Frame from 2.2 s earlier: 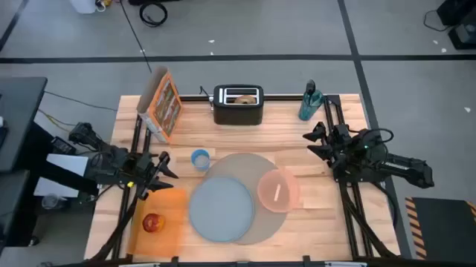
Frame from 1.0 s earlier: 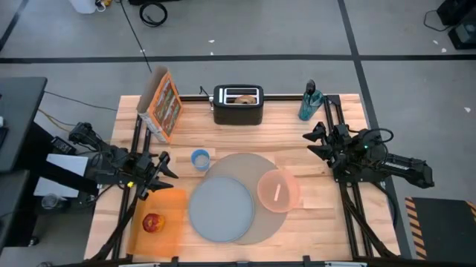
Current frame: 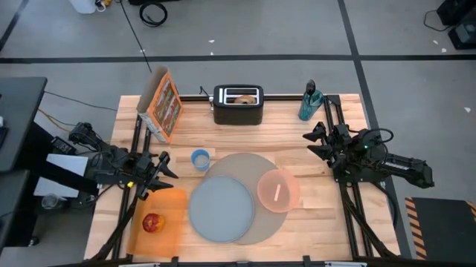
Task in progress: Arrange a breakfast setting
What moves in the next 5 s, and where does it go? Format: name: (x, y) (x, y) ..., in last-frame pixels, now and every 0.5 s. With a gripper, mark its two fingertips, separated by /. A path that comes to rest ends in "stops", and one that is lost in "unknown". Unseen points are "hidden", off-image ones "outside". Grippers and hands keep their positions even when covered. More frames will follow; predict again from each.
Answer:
robot's left gripper: (178, 178)/(174, 186) (178, 178)/(174, 186) (177, 178)/(173, 186) (176, 171)/(172, 179) (177, 168)/(173, 176) (178, 167)/(175, 175) (178, 165)/(175, 174) (178, 165)/(175, 173) (176, 155)/(174, 163) (176, 141)/(177, 150) (161, 118)/(168, 126)
robot's right gripper: (307, 145)/(303, 135) (307, 145)/(303, 135) (307, 145)/(303, 135) (310, 141)/(306, 131) (314, 138)/(309, 128) (315, 140)/(311, 128) (312, 131)/(309, 122) (312, 132)/(309, 122) (315, 125)/(313, 116) (311, 129)/(309, 120) (308, 130)/(308, 120)

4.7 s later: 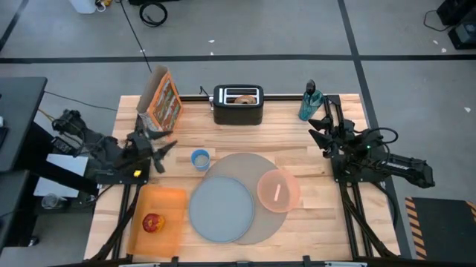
robot's left gripper: (173, 130)/(177, 139) (159, 115)/(168, 125) (141, 97)/(154, 109) (139, 98)/(152, 107) (140, 104)/(152, 113) (138, 105)/(149, 115) (133, 109)/(143, 119) (135, 108)/(146, 119) (143, 120)/(152, 131) (148, 126)/(159, 134) (155, 121)/(167, 127)

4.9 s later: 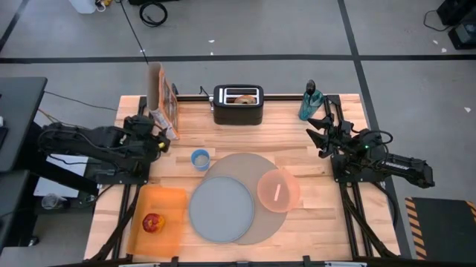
robot's left gripper: (156, 121)/(168, 128) (157, 124)/(170, 128) (158, 123)/(171, 126) (156, 117)/(169, 118) (152, 113)/(165, 113) (157, 117)/(168, 118) (155, 123)/(165, 124) (158, 126)/(168, 129) (160, 126)/(167, 128) (160, 125)/(166, 126) (167, 126)/(168, 127)

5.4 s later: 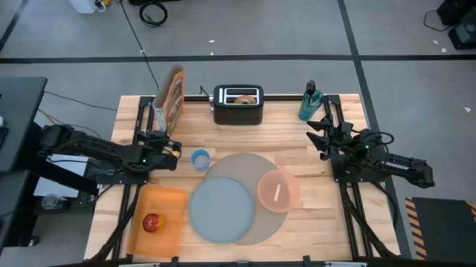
orange Cheerios cereal box: (169, 101) (178, 104) (187, 107) (204, 115) (224, 121) (241, 133) (249, 147) (248, 154) (245, 150) (244, 151) (246, 154)
robot's left gripper: (167, 126)/(167, 126) (174, 130)/(174, 130) (181, 130)/(181, 130) (188, 132)/(188, 132) (201, 134)/(201, 134) (211, 138)/(211, 138) (218, 143)/(218, 143) (222, 148)/(222, 148) (221, 141)/(221, 141) (226, 143)/(226, 143) (232, 142)/(232, 142)
robot's right gripper: (307, 132)/(307, 122) (306, 132)/(307, 122) (302, 135)/(303, 125) (295, 144)/(295, 136) (290, 147)/(293, 139) (299, 145)/(304, 137) (302, 150)/(306, 143) (302, 147)/(307, 141) (297, 141)/(302, 134) (294, 143)/(299, 136) (293, 143)/(298, 135)

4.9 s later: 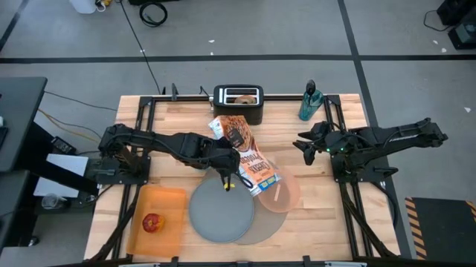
orange Cheerios cereal box: (245, 154) (249, 155) (250, 157) (252, 160) stops
robot's left gripper: (230, 143)/(230, 143) (235, 145)/(235, 145) (237, 149)/(237, 149) (239, 152)/(239, 152) stops

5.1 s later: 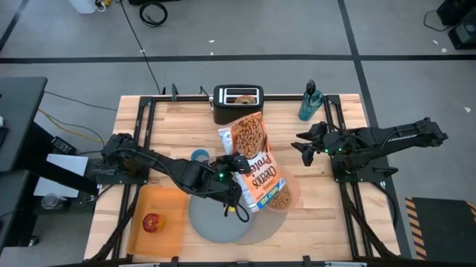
orange Cheerios cereal box: (251, 161) (252, 163) (251, 161) (251, 159) (250, 158) (248, 159) (247, 160) (248, 158) (251, 156) (256, 156) (263, 154)
robot's left gripper: (238, 153)/(238, 153) (238, 154)/(238, 154) (237, 153)/(237, 153) (236, 151)/(236, 151) (236, 149)/(236, 149) (233, 150)/(233, 150) (230, 152)/(230, 152) (229, 150)/(229, 150) (229, 146)/(229, 146) (231, 146)/(231, 146) (236, 139)/(236, 139)
robot's right gripper: (291, 144)/(296, 136) (291, 144)/(296, 136) (292, 144)/(297, 136) (291, 144)/(296, 136) (291, 145)/(296, 136) (291, 145)/(296, 137) (291, 145)/(296, 137) (291, 145)/(296, 137) (292, 142)/(297, 134) (298, 132)/(304, 124) (304, 128)/(309, 120)

